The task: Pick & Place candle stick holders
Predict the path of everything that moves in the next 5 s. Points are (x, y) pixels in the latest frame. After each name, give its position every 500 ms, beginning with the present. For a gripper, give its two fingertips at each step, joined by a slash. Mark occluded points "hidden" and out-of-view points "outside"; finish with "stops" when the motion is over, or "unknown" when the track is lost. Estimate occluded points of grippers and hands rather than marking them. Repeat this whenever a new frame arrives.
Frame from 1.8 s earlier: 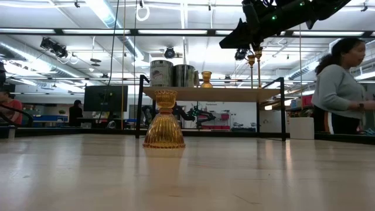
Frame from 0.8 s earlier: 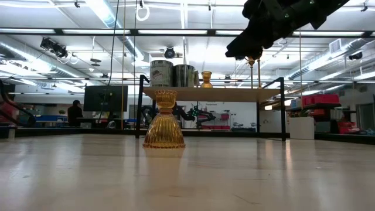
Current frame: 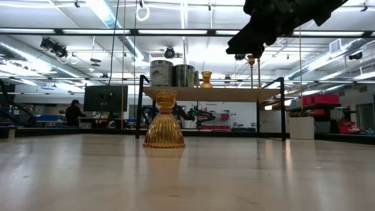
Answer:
robot's right gripper: (228, 45)/(226, 52) (228, 45)/(226, 52) (228, 45)/(226, 52) (227, 44)/(226, 52) (227, 45)/(226, 52) (227, 44)/(226, 52) (227, 44)/(226, 52) (226, 47)/(226, 54) (227, 47)/(226, 53) (226, 46)/(226, 53) (221, 33)/(220, 41)

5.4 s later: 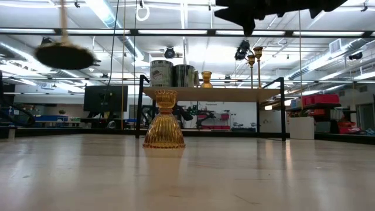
tall brass candlestick holder: (64, 35) (119, 35) (154, 33) (175, 29) (183, 28) (188, 26) (187, 26) (186, 27) stops
robot's right gripper: (216, 4)/(215, 14) outside/(215, 2) outside outside/(193, 7) (174, 2)/(178, 20) (171, 15)/(176, 30) (170, 8)/(174, 20) (170, 7)/(172, 15) (170, 6)/(171, 9) stops

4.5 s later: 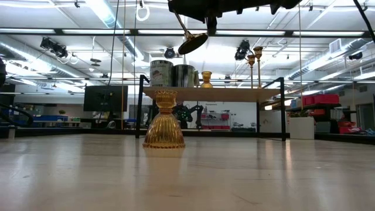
tall brass candlestick holder: (185, 27) (183, 27) (182, 27) (182, 27) (184, 27) (185, 26) (189, 24) (194, 21) (206, 17) (225, 13) (238, 17)
robot's right gripper: (170, 6)/(171, 9) (170, 7)/(170, 7) (170, 3)/(171, 7) outside/(171, 10) (169, 1)/(171, 10) (170, 4)/(170, 7) (170, 4)/(170, 5) outside outside outside outside

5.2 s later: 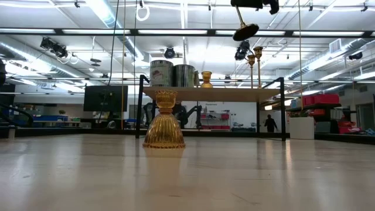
tall brass candlestick holder: (241, 19) (246, 30) (253, 40) (256, 51) (257, 55) (258, 59) (259, 60) (260, 59) stops
robot's right gripper: (231, 3)/(231, 3) (240, 23)/(241, 23) (249, 38)/(249, 39) (253, 49)/(253, 49) (254, 53)/(255, 54) (254, 58)/(255, 58) (254, 60)/(255, 60) (253, 62)/(256, 62) (251, 58)/(260, 60) (251, 51)/(262, 55) (254, 41)/(265, 46)

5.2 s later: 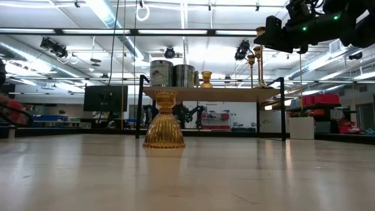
tall brass candlestick holder: (261, 58) (261, 58) (261, 58) (261, 58) (262, 58) (267, 60) stops
robot's right gripper: (254, 41)/(264, 45) (252, 48)/(260, 53) (256, 64)/(256, 64) (256, 75)/(256, 75) (258, 76)/(258, 76) (262, 77)/(262, 77) (253, 71)/(253, 71) (243, 50)/(243, 50) (241, 16)/(241, 16) (267, 18)/(267, 18) (283, 36)/(283, 36)

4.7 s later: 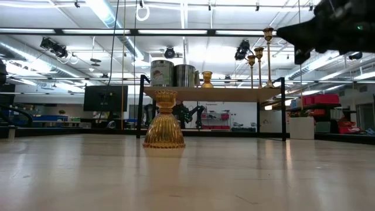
robot's right gripper: (276, 31)/(276, 31) (282, 46)/(282, 46) (287, 42)/(287, 42) (292, 49)/(292, 49) (297, 50)/(297, 50) (298, 50)/(298, 50) (289, 58)/(289, 59) (302, 70)/(303, 70) (296, 68)/(296, 68) (290, 55)/(289, 56) (297, 46)/(296, 47)

